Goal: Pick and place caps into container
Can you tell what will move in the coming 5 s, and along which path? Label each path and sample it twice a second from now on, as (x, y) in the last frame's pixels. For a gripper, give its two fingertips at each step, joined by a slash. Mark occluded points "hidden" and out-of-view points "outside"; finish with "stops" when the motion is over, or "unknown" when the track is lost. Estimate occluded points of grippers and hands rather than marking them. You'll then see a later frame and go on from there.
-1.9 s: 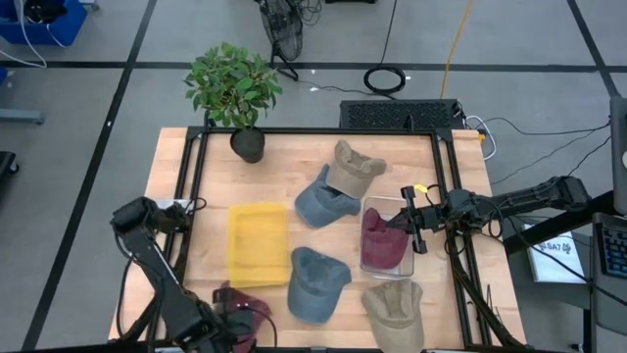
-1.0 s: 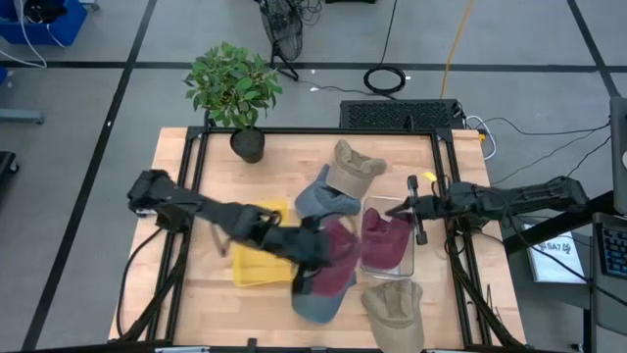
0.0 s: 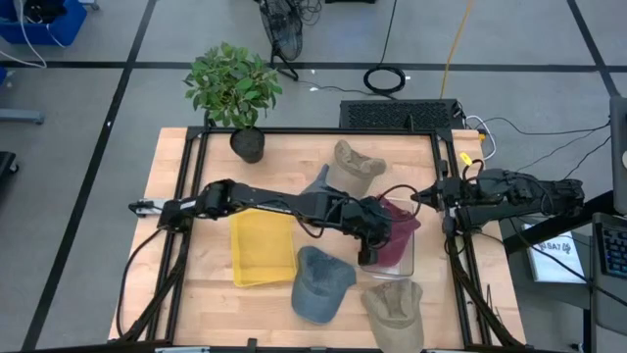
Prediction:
robot's left gripper: (388, 236)/(388, 237) (385, 240)/(385, 240) (385, 239)/(385, 242) (388, 231)/(386, 248) (305, 220)/(304, 233) (262, 250)/(262, 251) (254, 259)/(254, 259) (245, 263)/(245, 263) (238, 259)/(238, 259) (234, 255)/(235, 256) (266, 259)/(266, 260)
robot's right gripper: (412, 195)/(412, 195) (405, 201)/(405, 201) (401, 204)/(401, 204) (400, 204)/(400, 204) (399, 206)/(399, 206) (382, 214)/(382, 214) (383, 224)/(383, 224) (391, 237)/(391, 237) stops

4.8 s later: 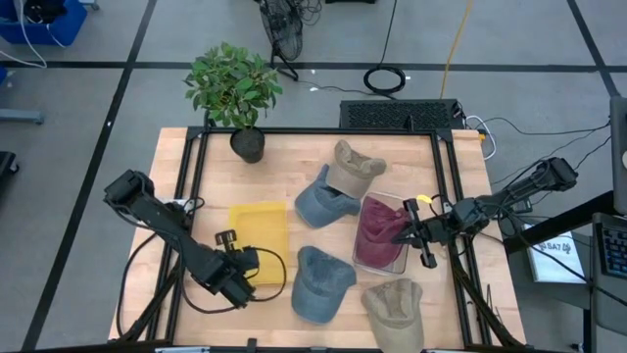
blue cap: (320, 284) (320, 284) (320, 284) (320, 284) (321, 284) (323, 285) (312, 279) (280, 262) (265, 246) (261, 240) (259, 241)
robot's left gripper: (243, 259)/(243, 260) (294, 262)/(294, 264) (314, 272)/(311, 279) (319, 272)/(312, 291) (318, 274)/(312, 291) (316, 282)/(313, 289) (317, 291)/(317, 292) (270, 266)/(270, 266) (255, 249)/(255, 249) (256, 243)/(256, 244) (250, 246)/(250, 247)

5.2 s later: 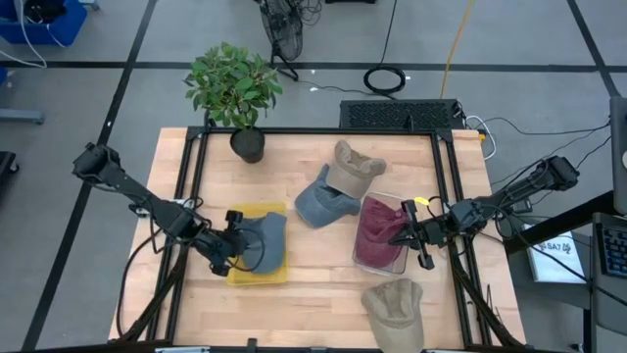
robot's left gripper: (251, 246)/(250, 248) (260, 243)/(258, 252) (254, 237)/(254, 240) (232, 234)/(232, 235) (238, 225)/(238, 225) (242, 231)/(242, 231) (239, 233)/(239, 233) (274, 222)/(274, 222) (320, 190)/(319, 193) (331, 192)/(326, 209) (327, 195)/(325, 209)

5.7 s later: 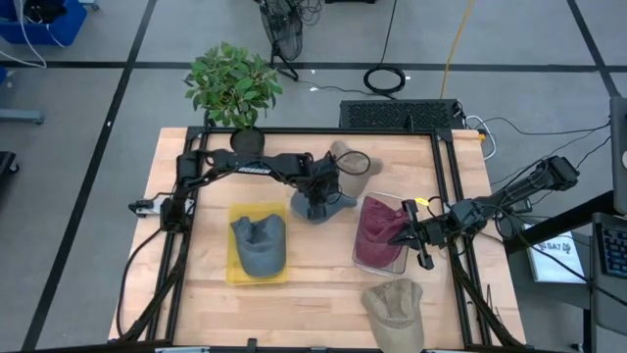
blue cap: (321, 195) (316, 199) (300, 210) (277, 226) (255, 242) (255, 244) (256, 245) (257, 246) stops
robot's left gripper: (325, 200)/(325, 200) (322, 195)/(322, 195) (293, 215)/(293, 215) (261, 230)/(261, 230) (260, 239)/(260, 239) (259, 240)/(259, 240) (263, 239)/(263, 240) (264, 245)/(264, 245) (263, 250)/(263, 250) (264, 250)/(265, 251) (262, 247)/(267, 256)

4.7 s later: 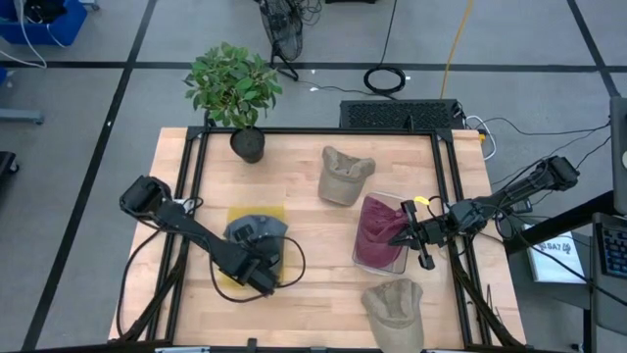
robot's left gripper: (263, 249)/(265, 255) (261, 246)/(266, 256) (265, 237)/(267, 247) (258, 224)/(258, 224) (267, 232)/(267, 232) (268, 225)/(268, 225) (268, 217)/(268, 218) (269, 216)/(269, 218) (268, 223)/(268, 226) stops
robot's right gripper: (388, 242)/(388, 242) (388, 242)/(388, 242) (388, 242)/(388, 242) (389, 241)/(389, 241) (389, 241)/(389, 241) (389, 241)/(389, 241) (387, 243)/(387, 243) (386, 236)/(386, 236) (384, 227)/(384, 227) (380, 272)/(380, 272) (390, 331)/(389, 331)

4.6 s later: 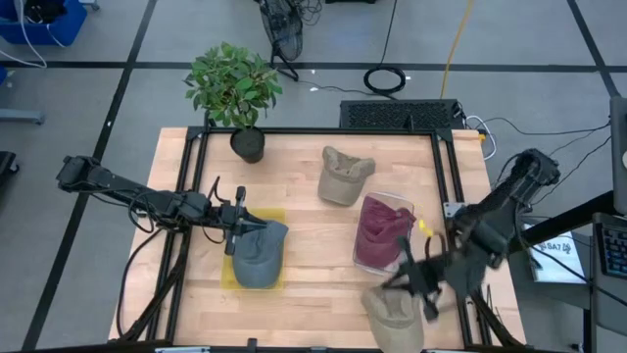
tan cap: (395, 316) (395, 316) (395, 316) (395, 316) (395, 316) (398, 314) (398, 315) (398, 316) (398, 316) (385, 328) (351, 286)
robot's right gripper: (381, 288)/(381, 288) (387, 337)/(387, 335) (388, 341)/(385, 326) (388, 333)/(388, 316) (395, 324)/(396, 307) (396, 321)/(397, 305) (393, 321)/(394, 305) (393, 329)/(392, 314) (396, 325)/(397, 311) (384, 329)/(384, 328) (347, 310)/(346, 310)

